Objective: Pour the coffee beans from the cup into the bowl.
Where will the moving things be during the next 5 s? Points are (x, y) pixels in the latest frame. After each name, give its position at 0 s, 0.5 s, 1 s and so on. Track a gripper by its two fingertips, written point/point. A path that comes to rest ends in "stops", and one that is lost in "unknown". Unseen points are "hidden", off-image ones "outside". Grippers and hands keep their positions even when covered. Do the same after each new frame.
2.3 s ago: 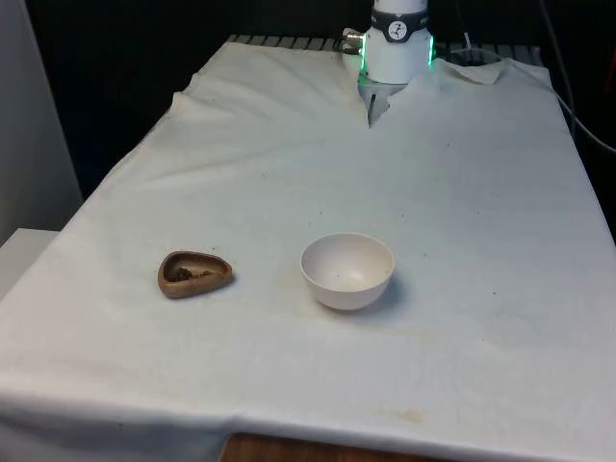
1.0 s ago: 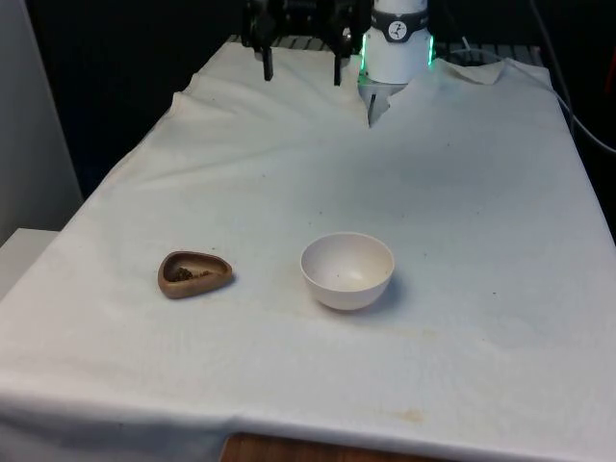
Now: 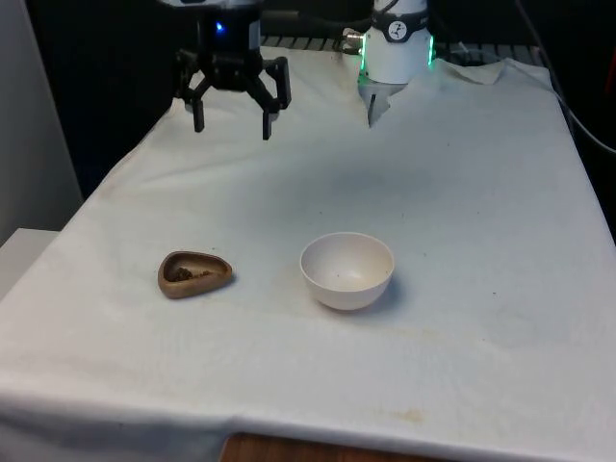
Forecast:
black robot gripper: (199, 130)/(266, 138) (186, 156)/(252, 166) (171, 177)/(239, 188) (151, 199)/(219, 213) (133, 218)/(201, 233) (130, 219)/(197, 234) (123, 220)/(190, 236) (123, 227)/(189, 243) (126, 239)/(191, 253) (120, 249)/(185, 264) (122, 258)/(188, 272)

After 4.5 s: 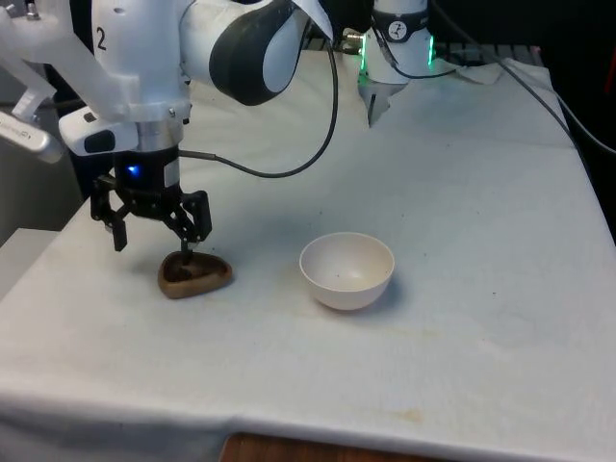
brown wooden cup: (193, 274) (193, 274) (193, 274) (193, 274) (193, 274) (193, 274) (193, 274) (187, 275) (179, 268) (177, 244) (182, 213)
coffee beans: (186, 275) (186, 275) (186, 275) (186, 275) (186, 275) (186, 275) (186, 275) (179, 275) (171, 268) (169, 244) hidden
black robot gripper: (120, 249)/(185, 264) (122, 258)/(188, 272) (118, 259)/(183, 272) (120, 264)/(185, 277) (122, 266)/(187, 277) (122, 265)/(186, 274) (127, 268)/(182, 276) (142, 274)/(167, 277) (146, 269)/(157, 269) (142, 245)/(155, 244) (144, 216)/(159, 214)

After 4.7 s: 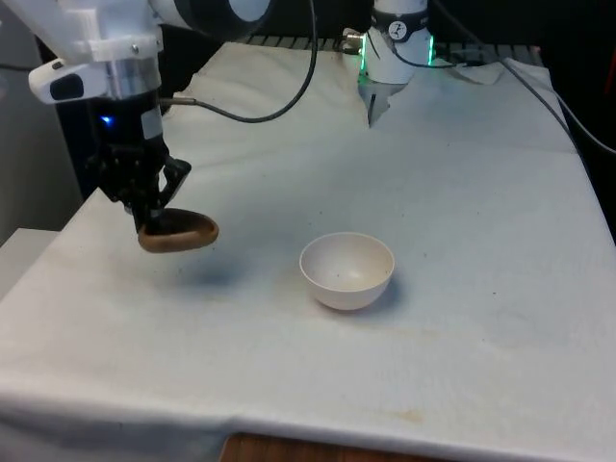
brown wooden cup: (177, 231) (185, 202) (192, 172) (202, 147) (214, 131) (234, 131) (258, 139) (282, 146) (289, 151) (298, 160) (311, 179)
coffee beans: (169, 231) hidden hidden hidden hidden hidden hidden hidden hidden hidden (303, 178)
black robot gripper: (141, 233)/(155, 231) (146, 205)/(162, 202) (152, 176)/(168, 173) (159, 150)/(175, 148) (169, 131)/(186, 131) (188, 130)/(205, 130) (212, 136)/(229, 137) (237, 142)/(253, 144) (244, 144)/(261, 147) (254, 150)/(270, 154) (269, 167)/(285, 172)

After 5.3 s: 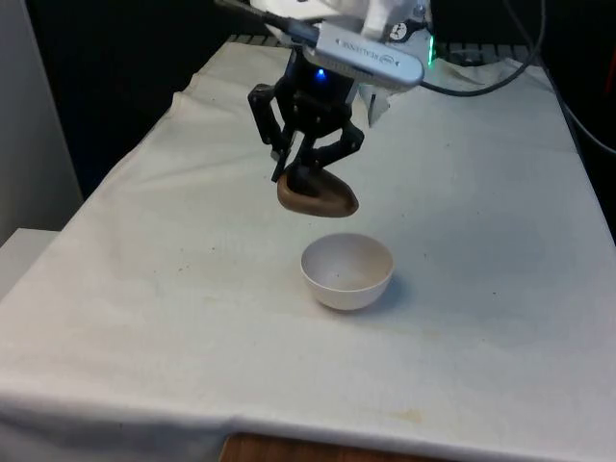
brown wooden cup: (316, 193) (321, 200) (325, 198) (328, 195) (320, 213) (318, 209) (317, 207) (315, 207) (313, 206) (313, 204) (320, 196)
coffee beans: (308, 192) (314, 198) (318, 196) (321, 193) (314, 210) (314, 206) (315, 209) (321, 237) (328, 264) (334, 287) (338, 286)
black robot gripper: (274, 180)/(291, 185) (283, 185)/(298, 191) (288, 180)/(302, 187) (293, 175)/(306, 184) (285, 192)/(299, 200) (287, 185)/(300, 195) (288, 178)/(300, 190) (290, 176)/(301, 188) (292, 173)/(302, 186) (296, 168)/(304, 183) (307, 158)/(313, 172)

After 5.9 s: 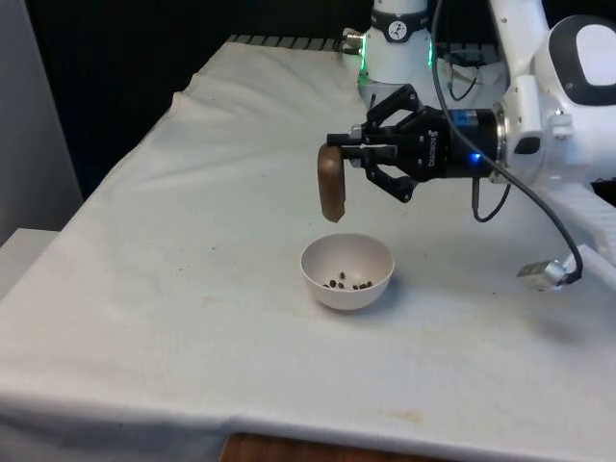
brown wooden cup: (331, 182) (346, 176) (358, 167) (362, 165) (363, 165) (364, 165) (366, 165) (367, 160) (367, 156) (366, 151) (363, 131)
black robot gripper: (327, 140)/(328, 153) (344, 134)/(344, 148) (358, 124)/(356, 139) (363, 120)/(360, 136) (365, 120)/(363, 136) (367, 120)/(364, 136) (367, 120)/(364, 135) (366, 115)/(366, 131) (364, 110)/(364, 125) (362, 106)/(363, 121) (358, 85)/(360, 100)

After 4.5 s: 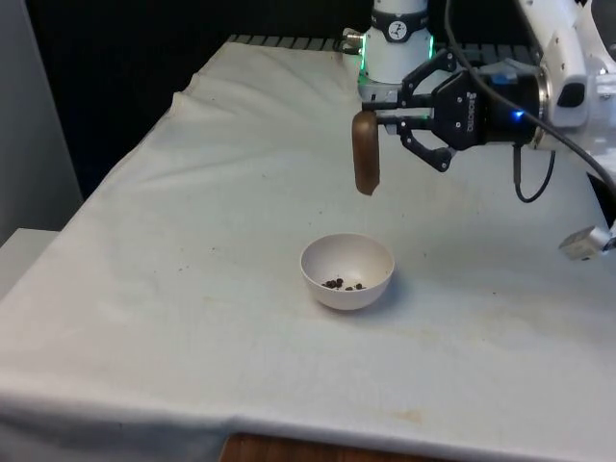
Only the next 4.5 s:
brown wooden cup: (366, 151) (363, 131) (345, 137) (328, 143) (311, 150) (295, 158) (295, 172) (305, 185) (318, 194) (330, 198)
black robot gripper: (362, 106)/(363, 121) (358, 85)/(360, 100) (337, 92)/(340, 107) (316, 100)/(321, 115) (295, 108)/(302, 122) (277, 118)/(285, 131) (274, 133)/(283, 147) (282, 149)/(292, 161) (293, 161)/(304, 172) (304, 166)/(315, 177)

